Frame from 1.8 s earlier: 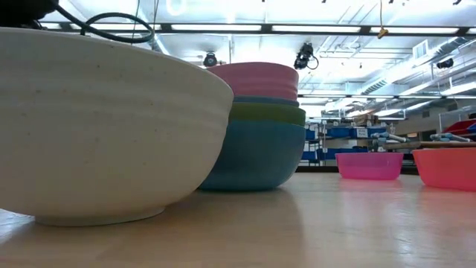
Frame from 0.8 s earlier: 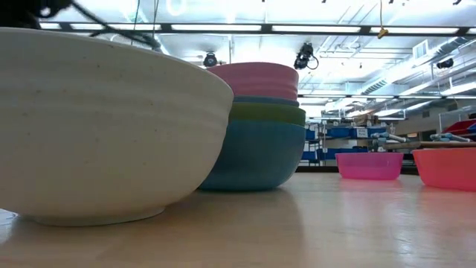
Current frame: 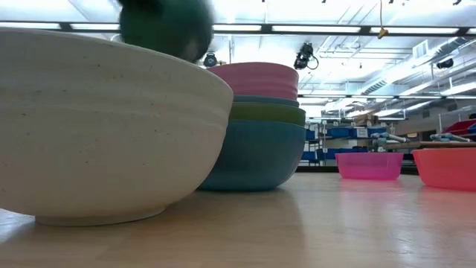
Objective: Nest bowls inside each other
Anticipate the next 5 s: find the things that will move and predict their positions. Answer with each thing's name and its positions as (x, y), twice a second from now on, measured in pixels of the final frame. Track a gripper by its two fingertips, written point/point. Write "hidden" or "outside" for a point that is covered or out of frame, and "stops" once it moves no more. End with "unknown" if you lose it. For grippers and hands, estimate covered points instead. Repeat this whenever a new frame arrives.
dark green bowl: (166, 25) (204, 22) (234, 60) (234, 60) (234, 84) stops
white speckled bowl: (91, 125) (91, 125) (91, 125) (91, 125) (91, 125) (91, 125) (90, 125) (88, 125) (86, 124) (117, 87) (170, 26)
robot's left gripper: (166, 9)/(166, 9) (200, 14)/(200, 14) (207, 1)/outside (207, 18)/(201, 2) (203, 21)/(195, 4) (61, 3)/outside (72, 61)/(55, 46) (83, 90)/(73, 79) (77, 118)/(70, 109) (90, 118)/(90, 117) outside
robot's right gripper: outside outside outside outside outside outside (389, 12)/(389, 17) (402, 22)/(402, 25) stops

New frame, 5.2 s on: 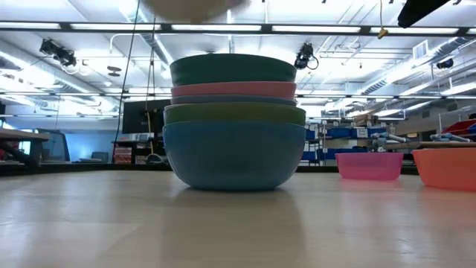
dark green bowl: (234, 84) (234, 87) (235, 95) stops
white speckled bowl: (192, 2) (228, 29) (231, 65) (234, 70) stops
small orange bowl: (460, 168) (460, 168) (460, 168) (460, 168) (460, 168) (460, 168) (460, 168) (451, 161) (410, 125) (346, 70) (266, 2)
robot's left gripper: outside (222, 35)/(222, 34) (219, 46)/(220, 40) (221, 39)/(223, 27) outside outside outside outside outside (104, 25)/(106, 24) (111, 24)/(115, 23)
robot's right gripper: (402, 23)/(402, 26) (403, 24)/(403, 27) (407, 26)/(407, 29) (408, 28)/(408, 30) outside (457, 130)/(459, 128) (424, 142)/(428, 141) (433, 163)/(437, 163) (425, 163)/(425, 163) (301, 5)/(301, 5) outside

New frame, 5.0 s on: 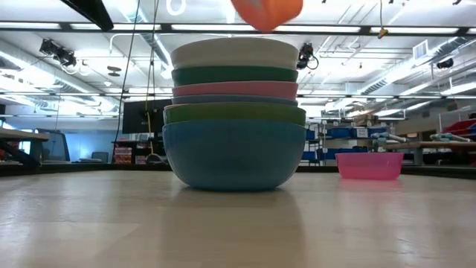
small orange bowl: (266, 2) (251, 30) (242, 46) hidden hidden hidden hidden hidden hidden hidden hidden
small magenta bowl: (369, 165) (369, 165) (369, 165) (369, 165) (369, 165) (369, 165) (372, 165) (357, 132) (305, 52) (261, 16) (250, 36)
robot's right gripper: outside (241, 3)/(241, 4) outside/(248, 15) (337, 59)/(339, 61) (345, 117)/(349, 117) (351, 143)/(355, 142) (359, 170)/(362, 169) (355, 158)/(356, 158) (284, 23)/(284, 23) outside (232, 32)/(232, 32)

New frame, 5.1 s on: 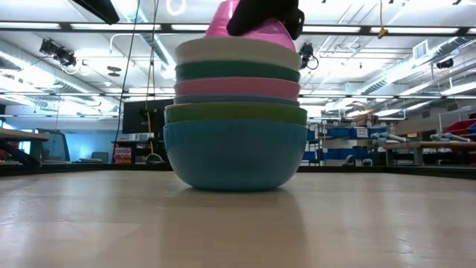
robot's left gripper: (116, 17)/(121, 16) (116, 17)/(121, 16) (116, 17)/(121, 16) (108, 23)/(110, 22) outside outside outside outside outside outside outside
robot's right gripper: (234, 33)/(234, 33) (258, 43)/(260, 56) outside/(296, 14) outside outside outside outside outside outside outside outside

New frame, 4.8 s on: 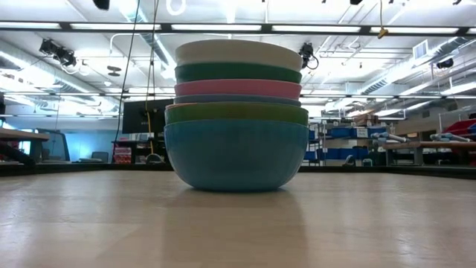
robot's left gripper: outside (139, 2)/outside (139, 10)/outside (139, 14)/(135, 1) (139, 18)/(135, 6) (138, 27)/(134, 17) (136, 44)/(128, 34) (136, 70)/(129, 61) (136, 74)/(129, 66) (135, 71)/(128, 62) (135, 71)/(128, 62)
robot's right gripper: outside outside outside outside (373, 10)/(364, 17) (371, 37)/(363, 43) (366, 43)/(359, 48) (366, 49)/(359, 54) (365, 55)/(358, 60) (369, 39)/(362, 44) (385, 27)/(377, 33)

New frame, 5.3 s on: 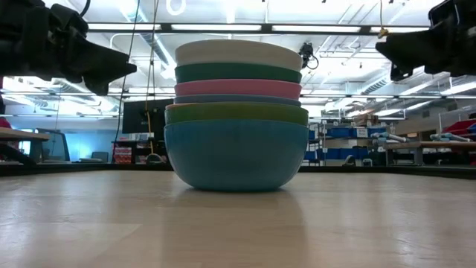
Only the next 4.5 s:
robot's left gripper: (136, 64)/(129, 55) (136, 62)/(129, 53) (132, 26)/(124, 13) (126, 40)/(118, 27) (128, 54)/(120, 45) (127, 61)/(120, 53) stops
robot's right gripper: (385, 41)/(377, 46) (383, 49)/(375, 54) (383, 52)/(375, 57) (383, 55)/(375, 59) stops

